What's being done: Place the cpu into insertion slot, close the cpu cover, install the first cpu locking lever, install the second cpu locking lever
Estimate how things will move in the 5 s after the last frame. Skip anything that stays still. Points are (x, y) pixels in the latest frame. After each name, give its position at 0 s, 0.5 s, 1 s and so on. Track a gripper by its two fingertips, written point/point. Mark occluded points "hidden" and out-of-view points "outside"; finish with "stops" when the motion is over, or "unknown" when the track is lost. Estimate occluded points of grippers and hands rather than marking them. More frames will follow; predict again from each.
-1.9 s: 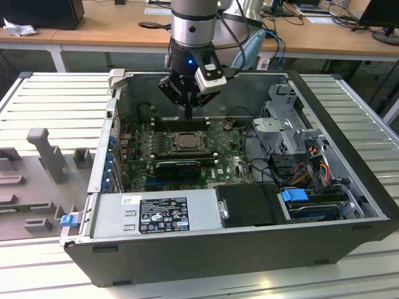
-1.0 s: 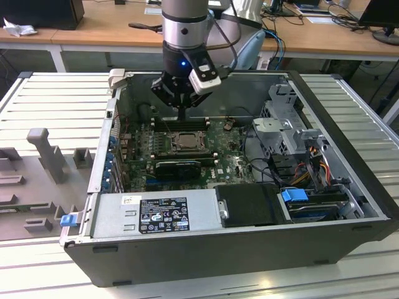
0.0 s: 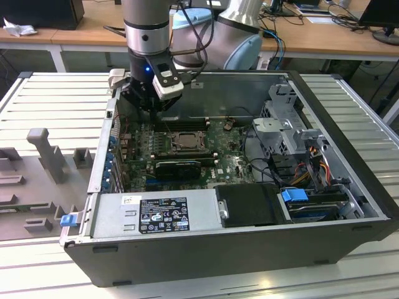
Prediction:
first metal CPU locking lever: (166, 126) (167, 126) (167, 125) (167, 125) (168, 125) (170, 125) (177, 126) (184, 126) stops
gripper: (155, 124)/(155, 124) (154, 121)/(154, 121) (154, 119)/(154, 119) (156, 119)/(156, 119) (160, 119)/(160, 119) (165, 119)/(165, 119) (170, 118)/(169, 118) (177, 118)/(177, 118) (182, 118)/(182, 118) (186, 119)/(186, 119) (187, 121)/(186, 121)

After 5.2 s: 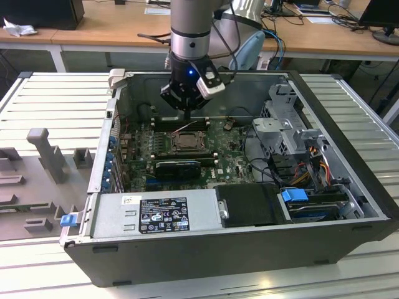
gripper: (187, 122)/(187, 122) (187, 123)/(187, 123) (189, 125)/(189, 125) (192, 126)/(191, 126) (192, 127)/(192, 127) (193, 129)/(192, 129) (193, 132)/(193, 132) (193, 133)/(193, 133) (193, 132)/(193, 132) (194, 127)/(193, 127) (194, 128)/(193, 128)

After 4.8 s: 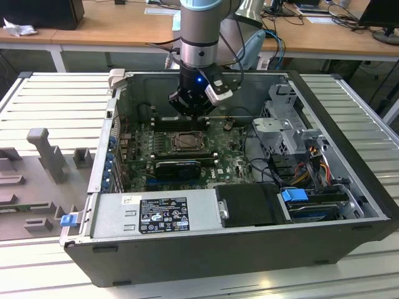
gripper: (194, 127)/(193, 127) (194, 128)/(194, 128) (194, 126)/(194, 126) (195, 124)/(194, 124) (196, 130)/(195, 130) (197, 137)/(196, 137) (197, 139)/(197, 140) (197, 140)/(197, 140) (197, 140)/(197, 140) (196, 142)/(196, 142) (195, 145)/(195, 145)

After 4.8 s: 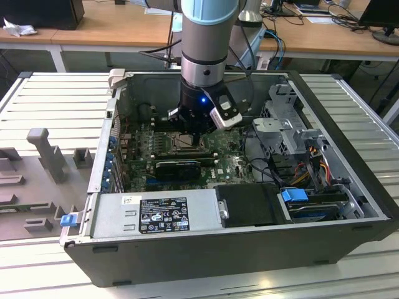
gripper: (196, 144)/(196, 144) (192, 146)/(192, 146) (186, 148)/(186, 148) (185, 150)/(185, 150) (182, 151)/(182, 151) (179, 150)/(179, 150) (177, 152)/(177, 152) (175, 152)/(174, 152) stops

